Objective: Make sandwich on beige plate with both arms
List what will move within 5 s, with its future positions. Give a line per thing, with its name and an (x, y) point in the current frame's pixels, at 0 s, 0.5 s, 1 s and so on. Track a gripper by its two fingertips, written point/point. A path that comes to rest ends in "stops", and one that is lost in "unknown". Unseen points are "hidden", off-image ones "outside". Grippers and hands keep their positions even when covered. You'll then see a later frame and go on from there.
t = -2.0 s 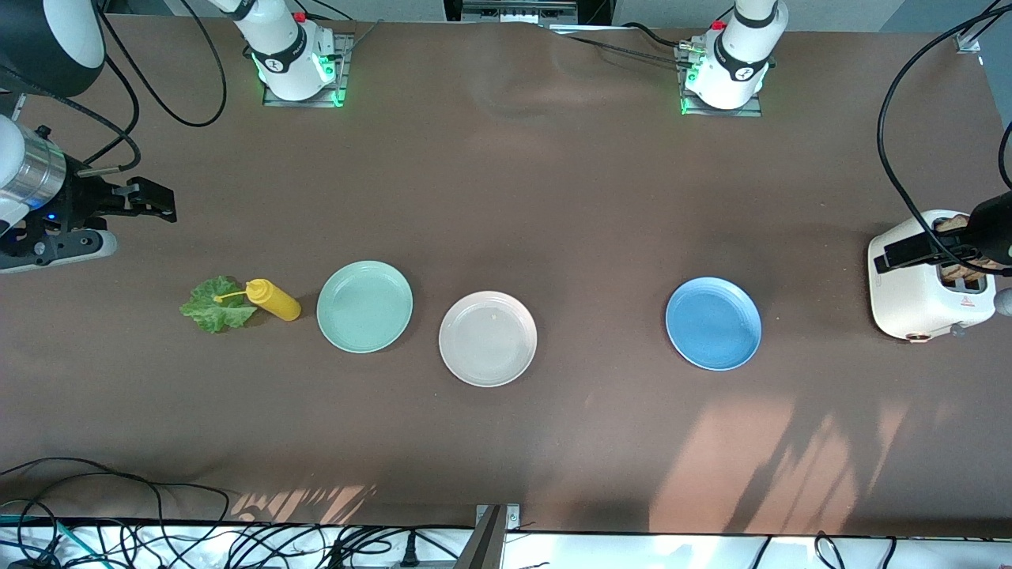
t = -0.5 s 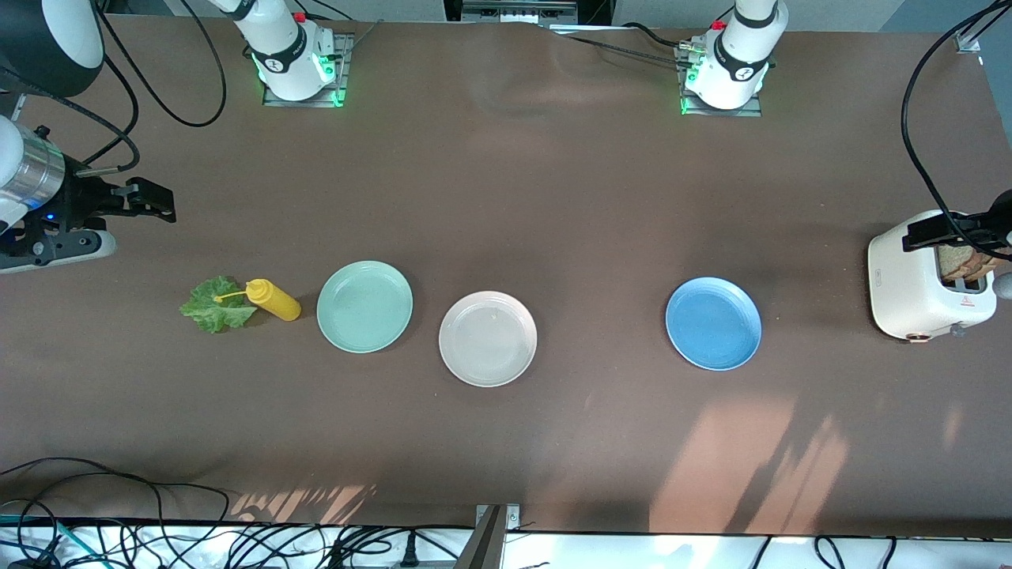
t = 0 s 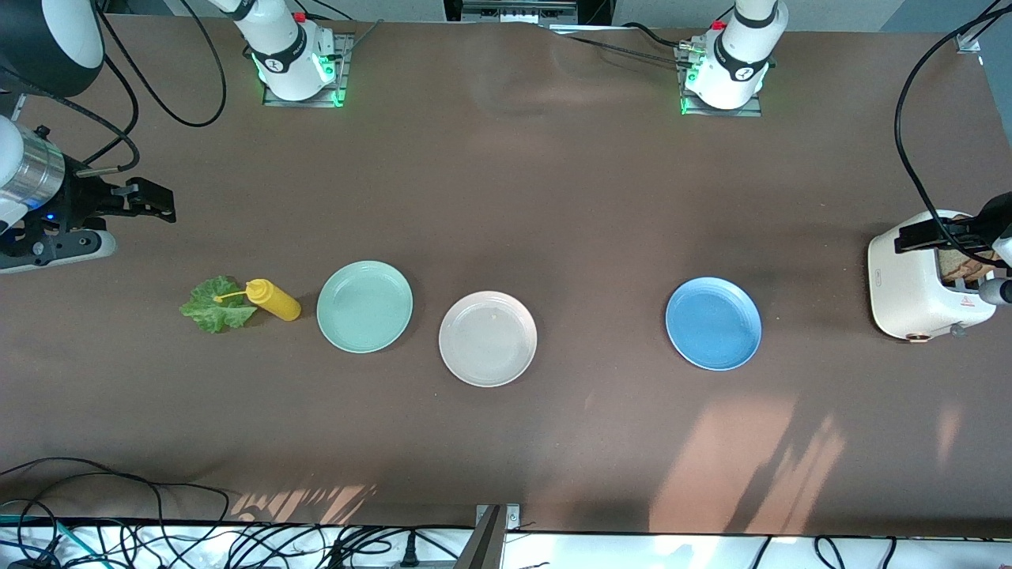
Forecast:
robot's left gripper: (899, 246)/(965, 247) (893, 246)/(959, 248) (890, 247)/(955, 249) (890, 247)/(956, 249) (890, 247)/(956, 249) (890, 247)/(956, 249) (889, 247)/(954, 249) (888, 247)/(953, 250) (886, 247)/(951, 250) stops

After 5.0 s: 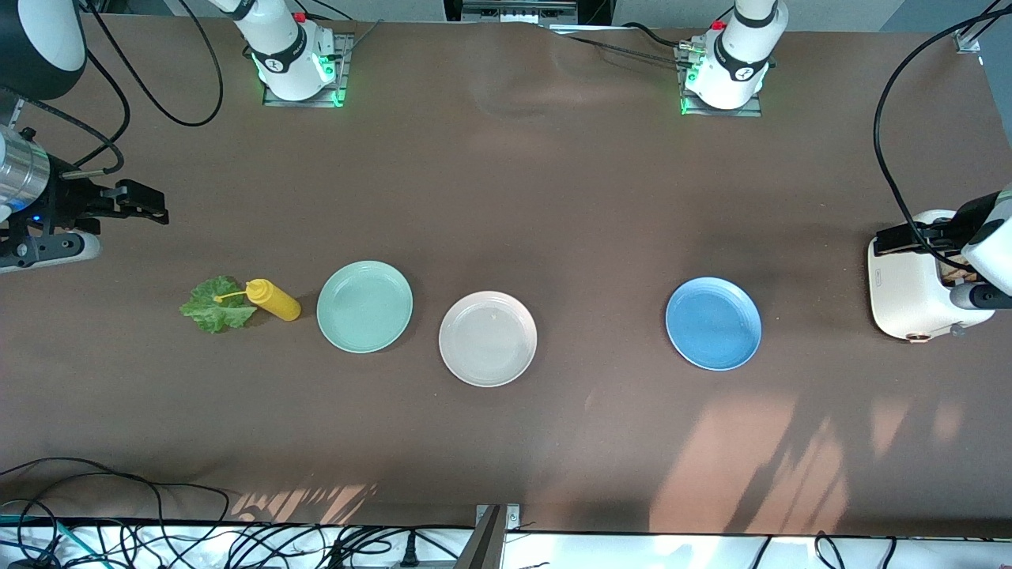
robot's left gripper: (878, 249)/(943, 249) (876, 249)/(941, 250) (888, 249)/(952, 248) (956, 237)/outside (981, 241)/outside (960, 237)/(1010, 244) (947, 234)/(995, 240) (941, 234)/(988, 240) (949, 232)/(990, 238) (952, 234)/(991, 239) (954, 236)/(975, 239)

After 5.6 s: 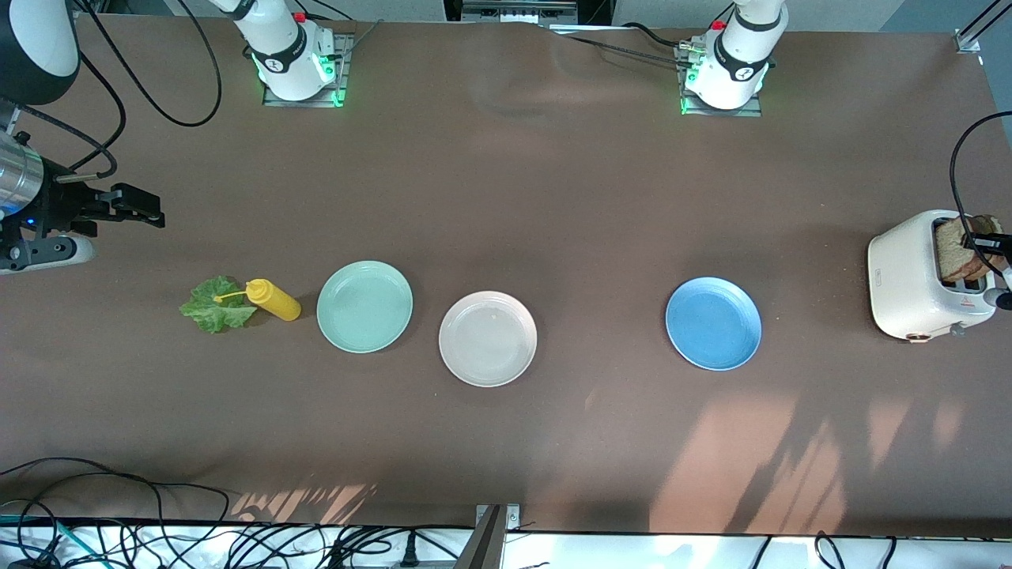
bread slice: (954, 250) (979, 246) (932, 257) (791, 281) (652, 316) (562, 340) (519, 341) (493, 336) (481, 333) stops
robot's left gripper: (968, 240)/(972, 240) outside (968, 230)/(974, 230) (808, 252)/(812, 251) (662, 302)/(666, 300) (559, 322)/(562, 320) (500, 315)/(503, 313) (487, 318)/(490, 317) (472, 306)/(476, 305) stops

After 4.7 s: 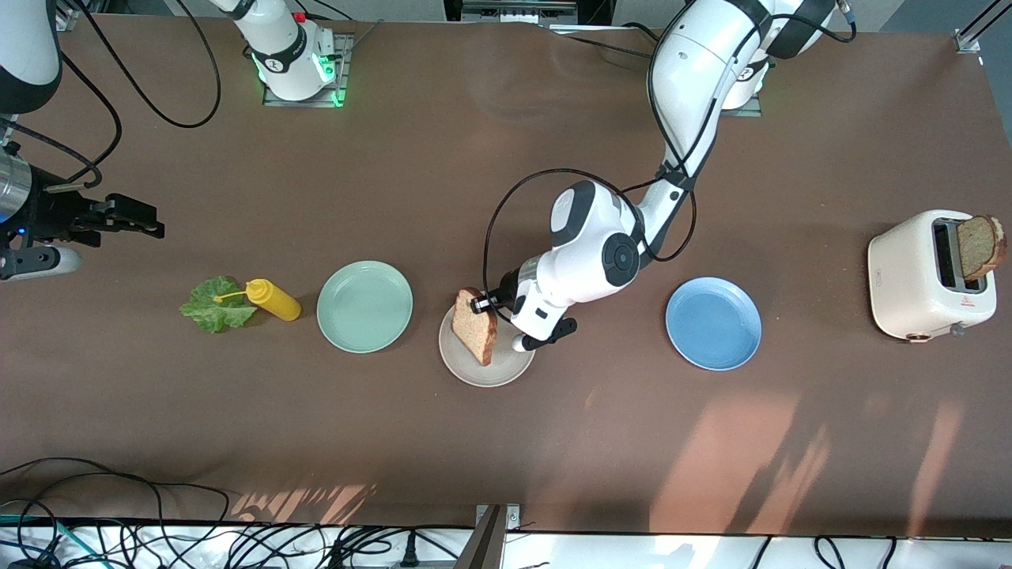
robot's left gripper: (471, 306)/(477, 304) (460, 308)/(487, 299) (467, 303)/(504, 292) (490, 297)/(529, 288) (527, 299)/(567, 288) (602, 311)/(646, 300) (723, 312)/(770, 301) (830, 290)/(889, 282) (879, 276)/(942, 273) (896, 258)/(965, 260) (893, 241)/(966, 246)

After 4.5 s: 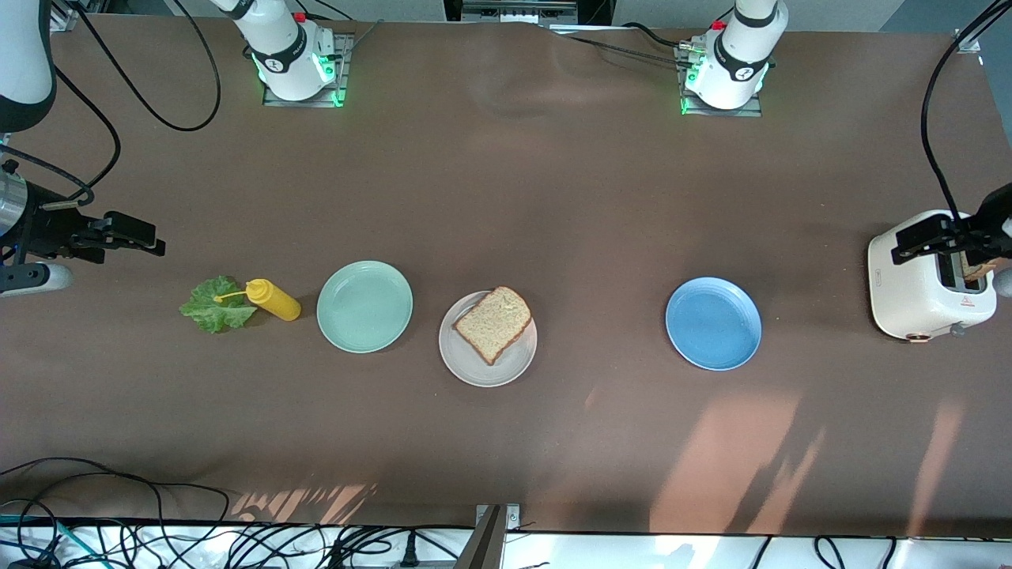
robot's left gripper: (896, 257)/(965, 258) (893, 241)/(966, 246) (884, 238)/(957, 244) (888, 237)/(962, 243) (896, 238)/(969, 243) (891, 238)/(965, 243) stops
robot's right gripper: (104, 257)/(160, 250) (97, 251)/(155, 242) (85, 211)/(146, 199) (70, 242)/(126, 234) (77, 252)/(133, 244) (78, 255)/(134, 246) (78, 256)/(134, 248) (88, 271)/(143, 264) (87, 286)/(145, 279) (121, 303)/(171, 297) (134, 321)/(181, 318)

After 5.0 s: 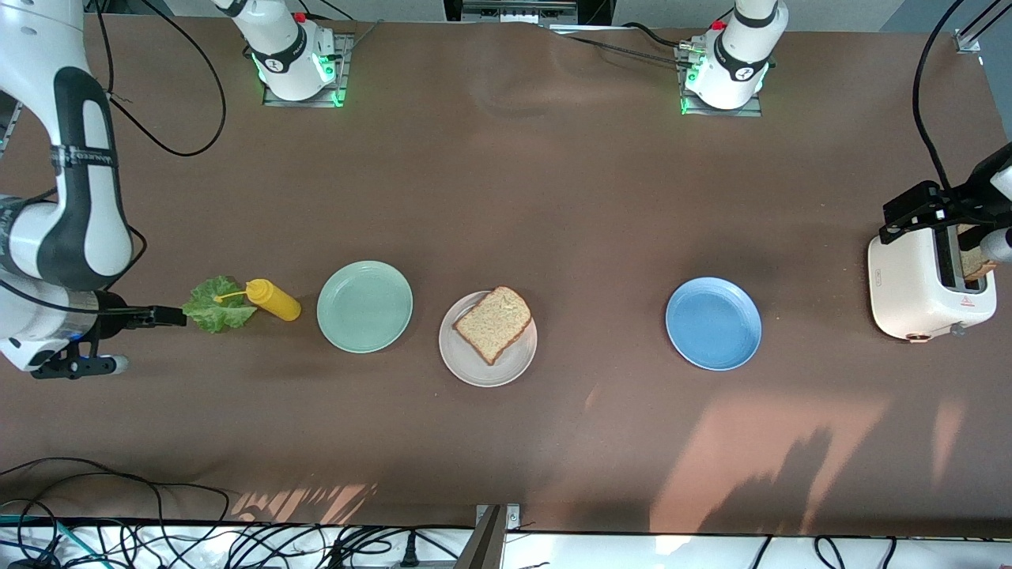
green lettuce leaf: (218, 305) (218, 305) (218, 305) (218, 301) (218, 302) (200, 285) (189, 264) (208, 260) (280, 260) (377, 294) (449, 327)
robot's right gripper: (135, 322)/(181, 319) (181, 330)/(222, 329) (197, 323)/(236, 322) (207, 320)/(227, 318) (213, 321)/(215, 320) (191, 305)/(193, 304) (178, 282)/(179, 282) (181, 278)/(183, 278) (271, 280)/(273, 280) (364, 317)/(366, 317) (447, 347)/(448, 347)

